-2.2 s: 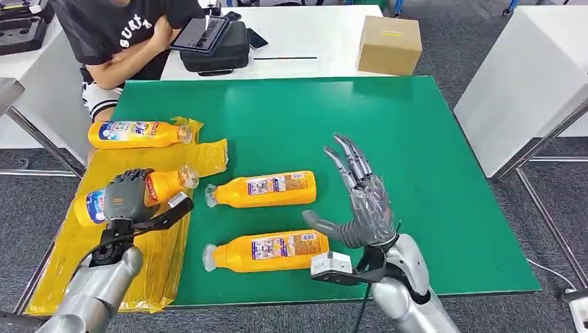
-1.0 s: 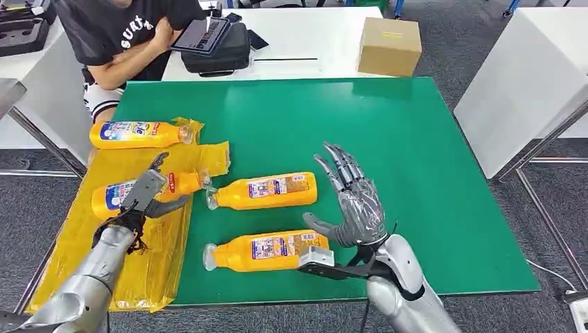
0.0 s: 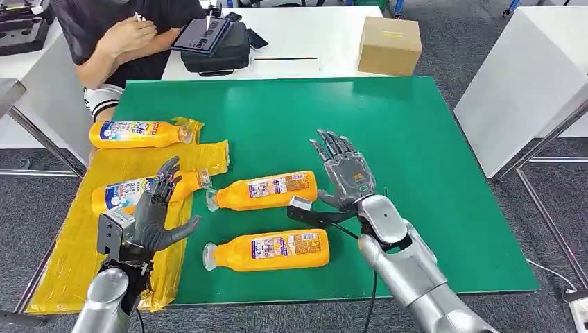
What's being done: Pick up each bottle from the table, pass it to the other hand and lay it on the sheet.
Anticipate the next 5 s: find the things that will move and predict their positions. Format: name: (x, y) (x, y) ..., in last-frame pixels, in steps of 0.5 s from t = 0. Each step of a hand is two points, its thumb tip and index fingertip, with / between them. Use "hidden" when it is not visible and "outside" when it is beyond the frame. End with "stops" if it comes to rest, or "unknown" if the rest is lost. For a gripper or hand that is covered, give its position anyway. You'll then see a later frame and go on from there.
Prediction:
orange detergent bottle: (147, 191) (147, 191) (138, 175) (129, 158) (130, 154) stops
orange detergent bottle: (264, 190) (264, 190) (265, 190) (267, 190) (271, 191) (275, 192) (267, 184) (254, 165) (259, 139) (241, 137) (232, 139)
left robot hand: (200, 217)/(178, 157) (213, 219)/(193, 150) (217, 221)/(197, 150) (221, 222)/(201, 150) (221, 221)/(199, 148) (220, 220)/(196, 146) (219, 213)/(192, 143) (219, 213)/(191, 143) (217, 211)/(188, 142) (221, 208)/(194, 139) (223, 203)/(195, 137)
right robot hand: (318, 192)/(311, 140) (304, 196)/(302, 153) (300, 200)/(298, 161) (297, 204)/(294, 169) (298, 206)/(298, 173) (300, 208)/(305, 176) (294, 202)/(298, 166) (288, 194)/(294, 153) (290, 187)/(302, 140) (274, 190)/(288, 141) (264, 190)/(277, 145)
human hand on the left: (138, 17)/(153, 23) (119, 178)/(96, 193) (106, 160)/(91, 176) (93, 142)/(85, 160) (93, 138)/(87, 152) (97, 136)/(91, 146) stops

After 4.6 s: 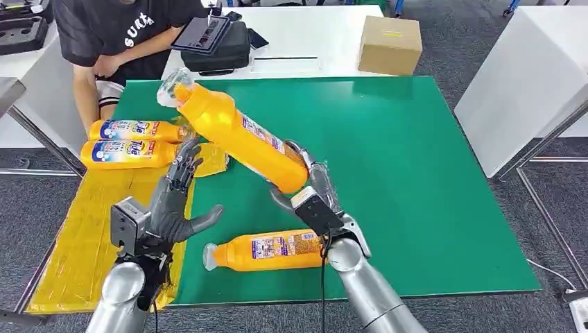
orange detergent bottle: (238, 137) (231, 139) (235, 134) (237, 135) (230, 138) (225, 138) (223, 142) (221, 147) (220, 150) stops
left robot hand: (222, 208)/(196, 138) (223, 201)/(195, 136) (229, 194)/(204, 130) (232, 186)/(210, 126) (236, 176)/(216, 120) (240, 168)/(227, 112) (242, 168)/(236, 110) (242, 172)/(239, 113) (241, 174)/(242, 115) (236, 173)/(241, 137) (237, 174)/(237, 142)
right robot hand: (271, 190)/(285, 141) (262, 190)/(275, 146) (260, 192)/(273, 147) (259, 193)/(273, 148) (256, 195)/(267, 150) (253, 196)/(263, 150) (248, 202)/(261, 158) (243, 211)/(260, 170) (239, 218)/(259, 179) stops
human hand on the left: (99, 136)/(93, 146) (99, 136)/(93, 146) (99, 136)/(93, 146) (98, 137)/(92, 147) (97, 138)/(91, 150) (92, 147)/(85, 164) outside outside outside outside outside

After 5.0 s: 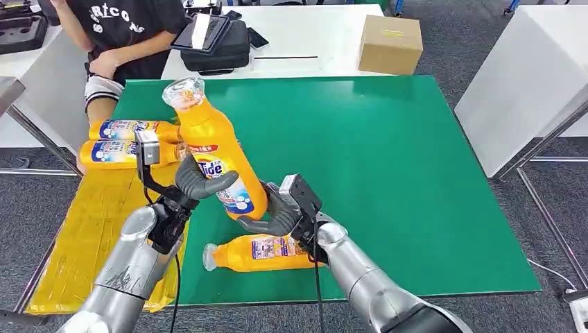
orange detergent bottle: (216, 152) (214, 153) (211, 155) (184, 146) (157, 138) (137, 133) (137, 134) (139, 139) (133, 160) (129, 173) (133, 175)
left robot hand: (237, 174)/(237, 142) (234, 173)/(231, 140) (231, 172)/(225, 139) (209, 161)/(197, 132) (187, 151)/(169, 124) (167, 147)/(147, 123) (164, 150)/(142, 123) (156, 159)/(129, 125) (151, 173)/(140, 139) (147, 185)/(135, 149) (151, 188)/(135, 148)
right robot hand: (238, 219)/(258, 180) (240, 216)/(254, 166) (243, 213)/(250, 153) (264, 203)/(285, 138) (285, 193)/(321, 124) (288, 205)/(321, 136) (289, 207)/(321, 137) (291, 206)/(324, 139) (292, 210)/(324, 144) stops

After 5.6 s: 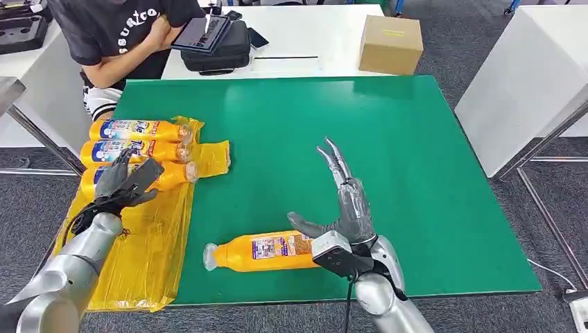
orange detergent bottle: (139, 132) (139, 132) (139, 132) (140, 130) (145, 119) (149, 111) stops
orange detergent bottle: (133, 154) (133, 154) (133, 154) (133, 154) (133, 154) (135, 149) (144, 130) stops
orange detergent bottle: (137, 178) (146, 178) (148, 178) (148, 178) (148, 178) (148, 178) (148, 178) (148, 178) (138, 162) (133, 151) (135, 149)
left robot hand: (156, 192)/(134, 147) (175, 188)/(149, 143) (182, 197)/(154, 147) (186, 208)/(155, 153) (187, 215)/(156, 158) (189, 216)/(158, 160) (190, 213)/(161, 159) (185, 205)/(151, 152) (178, 203)/(142, 150) (175, 202)/(138, 150) (172, 200)/(136, 151)
right robot hand: (288, 214)/(317, 147) (290, 224)/(308, 162) (294, 234)/(305, 173) (303, 239)/(309, 181) (321, 233)/(323, 179) (327, 245)/(311, 191) (321, 262)/(301, 201) (300, 257)/(280, 197) (287, 248)/(270, 194) (289, 249)/(273, 198) (298, 254)/(283, 203)
human hand on the left: (161, 17)/(170, 24) (161, 17)/(170, 24) (146, 56)/(146, 63) (130, 98)/(121, 107) (122, 111)/(111, 123) (104, 122)/(82, 136) (101, 121)/(97, 145) (105, 149)/(97, 174) (101, 150)/(94, 172) (95, 139)/(90, 159) (97, 135)/(91, 152)

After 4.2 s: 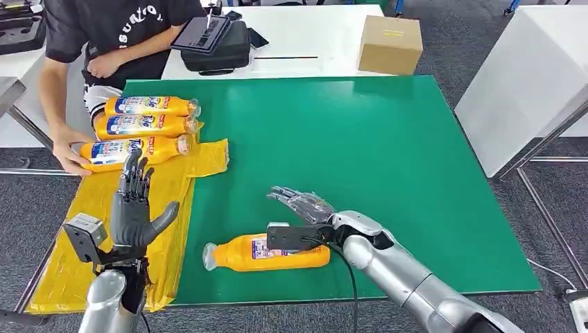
orange detergent bottle: (269, 251) (269, 251) (269, 251) (269, 251) (269, 251) (261, 248) (254, 244) (251, 238) (251, 233) (254, 222) (261, 194)
left robot hand: (176, 202)/(140, 150) (174, 201)/(138, 151) (171, 200)/(135, 151) (171, 199)/(136, 152) (174, 199)/(141, 153) (175, 196)/(141, 151) (173, 194)/(139, 150) (171, 193)/(136, 149) stops
right robot hand: (284, 247)/(267, 195) (293, 251)/(277, 200) (302, 256)/(287, 205) (306, 260)/(292, 210) (297, 261)/(281, 212) (291, 262)/(271, 212) (286, 259)/(266, 212) (283, 253)/(263, 212) (284, 249)/(261, 213) (287, 240)/(267, 203) (293, 219)/(281, 176)
human hand on the left: (94, 141)/(89, 163) (96, 137)/(91, 156) (98, 134)/(92, 149) stops

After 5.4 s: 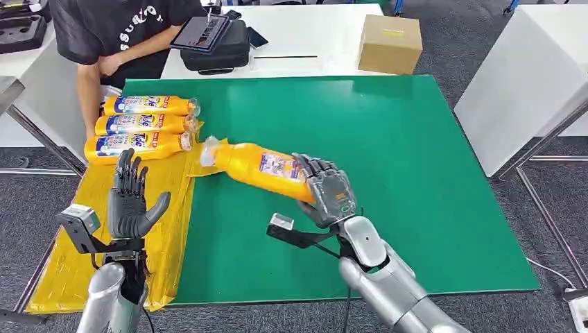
orange detergent bottle: (266, 171) (301, 146) (285, 142) (272, 140) (261, 141) (250, 143) (243, 144) (230, 148) (216, 152) (211, 155) (209, 157)
left robot hand: (168, 193)/(132, 149) (178, 195)/(150, 146) (218, 196)/(201, 135) (247, 195)/(236, 127) (253, 189)/(238, 123) (250, 178)/(229, 122) (244, 177)/(224, 123) (240, 181)/(224, 128) (237, 185)/(223, 132) stops
right robot hand: (298, 202)/(292, 154) (306, 195)/(323, 150) (284, 193)/(307, 152) (269, 193)/(294, 154) (262, 195)/(284, 152) (256, 193)/(273, 144) (250, 194)/(267, 145) (239, 201)/(254, 152) (229, 207)/(241, 158) (227, 210)/(237, 160) (226, 212)/(234, 162)

